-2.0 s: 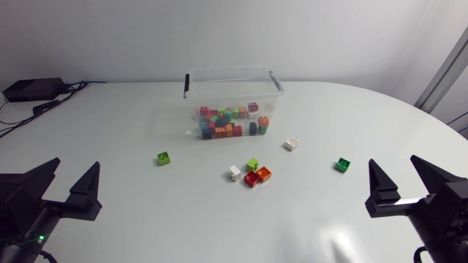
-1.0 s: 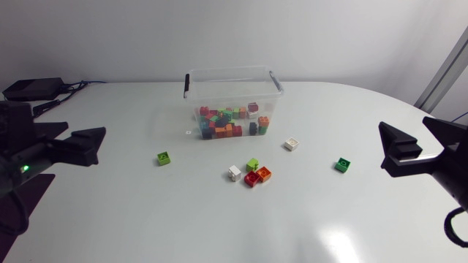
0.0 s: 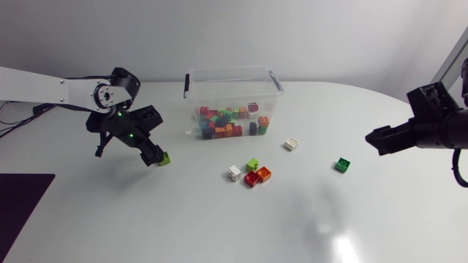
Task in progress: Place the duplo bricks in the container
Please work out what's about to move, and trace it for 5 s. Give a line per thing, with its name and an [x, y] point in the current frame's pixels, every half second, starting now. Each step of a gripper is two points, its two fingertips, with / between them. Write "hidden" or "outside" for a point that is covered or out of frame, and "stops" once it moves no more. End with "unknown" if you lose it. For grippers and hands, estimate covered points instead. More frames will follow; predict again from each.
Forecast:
lime green duplo brick: [164, 159] [164, 158] [166, 151] [167, 145] [184, 98] [202, 70] [216, 89] [223, 107] stops
dark green duplo brick: [342, 165] [342, 165] [342, 165] [341, 165] [338, 166] [311, 116] [275, 91] [251, 91] [246, 113] [244, 122] [244, 122]
robot's left gripper: [150, 147]/[163, 165] [160, 156]/[166, 169] [163, 165]/[165, 173] [163, 147]/[164, 154] [179, 98]/[182, 106] [197, 71]/[202, 77] [207, 64]/[215, 69] [201, 68]/[217, 77] [196, 104]/[211, 123] [212, 147]/[224, 169] [222, 173]/[234, 193]
robot's right gripper: [360, 143]/[390, 135] [344, 163]/[368, 151] [342, 171]/[358, 158] [338, 169]/[349, 157] [336, 175]/[341, 169] [311, 128]/[316, 123] [267, 82]/[273, 78] [253, 85]/[270, 75] [283, 120]/[303, 107] [292, 140]/[311, 128] [288, 153]/[306, 141]

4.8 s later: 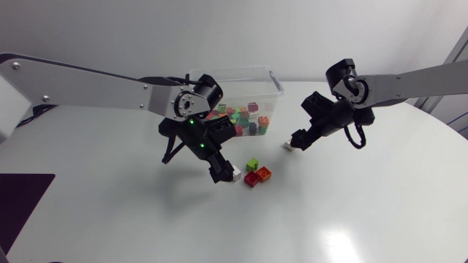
white duplo brick: [291, 144] [290, 145] [292, 140] [294, 136] [296, 126] [284, 83] [256, 74] [246, 89] [242, 108] [240, 120] [242, 121]
white duplo brick: [235, 173] hidden hidden hidden hidden [225, 172] [213, 114] [209, 104] [208, 109] stops
robot's left gripper: [219, 164]/[231, 185] [230, 168]/[242, 187] [232, 172]/[240, 183] [232, 170]/[240, 184] [232, 168]/[238, 185] [232, 173]/[235, 182] [218, 118]/[222, 127] [211, 70]/[218, 77] [205, 73]/[219, 84] [203, 91]/[218, 111] [216, 153]/[227, 177]
robot's right gripper: [289, 149]/[307, 137] [287, 154]/[304, 142] [284, 151]/[297, 142] [287, 151]/[292, 146] [293, 133]/[299, 128] [279, 97]/[286, 92] [250, 77]/[257, 73] [239, 85]/[257, 74] [256, 130]/[275, 112] [262, 177]/[278, 158] [261, 188]/[276, 171]

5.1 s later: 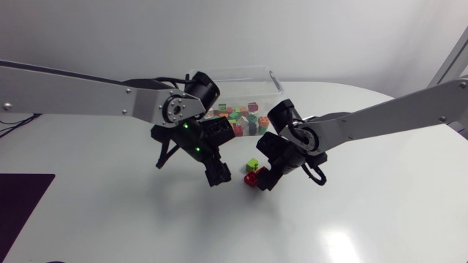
orange duplo brick: [263, 174] [276, 163] [292, 137] [293, 126] [290, 114] [285, 98] [281, 80] [258, 96] [242, 110] stops
red duplo brick: [252, 179] [252, 179] [252, 179] hidden [251, 177] hidden hidden [239, 168] [222, 126] [222, 74] [216, 71]
robot's left gripper: [219, 161]/[229, 185] [236, 172]/[248, 194] [243, 171]/[259, 189] [241, 179]/[250, 189] [236, 172]/[244, 180] [236, 177]/[250, 193] [242, 178]/[250, 186] [236, 179]/[242, 186] [215, 133]/[222, 140] [216, 81]/[223, 86] [207, 68]/[220, 76]
robot's right gripper: [261, 186]/[274, 171] [274, 170]/[281, 164] [291, 146]/[298, 141] [292, 137]/[300, 132] [286, 118]/[294, 113] [288, 120]/[296, 115] [282, 96]/[291, 91] [258, 78]/[269, 73] [257, 87]/[278, 76] [250, 147]/[269, 130] [246, 178]/[262, 161]

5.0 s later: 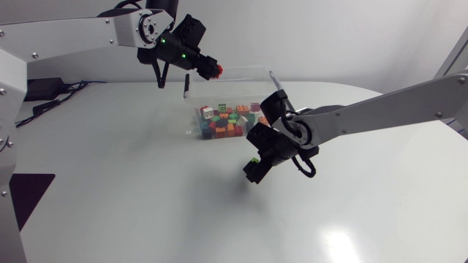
red duplo brick: [216, 71] [214, 113] stops
lime green duplo brick: [253, 165] hidden hidden hidden hidden [257, 111] stops
robot's left gripper: [207, 68]/[220, 76] [174, 54]/[197, 66] [134, 54]/[162, 69] [102, 80]/[133, 96] [76, 93]/[112, 105] [44, 107]/[85, 117] [32, 119]/[76, 128] [28, 129]/[73, 137] [26, 132]/[71, 141] [44, 148]/[86, 153] [60, 162]/[99, 165]
robot's right gripper: [246, 178]/[262, 161] [245, 173]/[253, 164] [252, 150]/[258, 143] [251, 99]/[259, 93] [237, 77]/[245, 72] [238, 82]/[259, 69] [306, 54]/[345, 38] [369, 62]/[425, 47] [431, 92]/outside [396, 134]/[452, 128] [367, 162]/[409, 160]

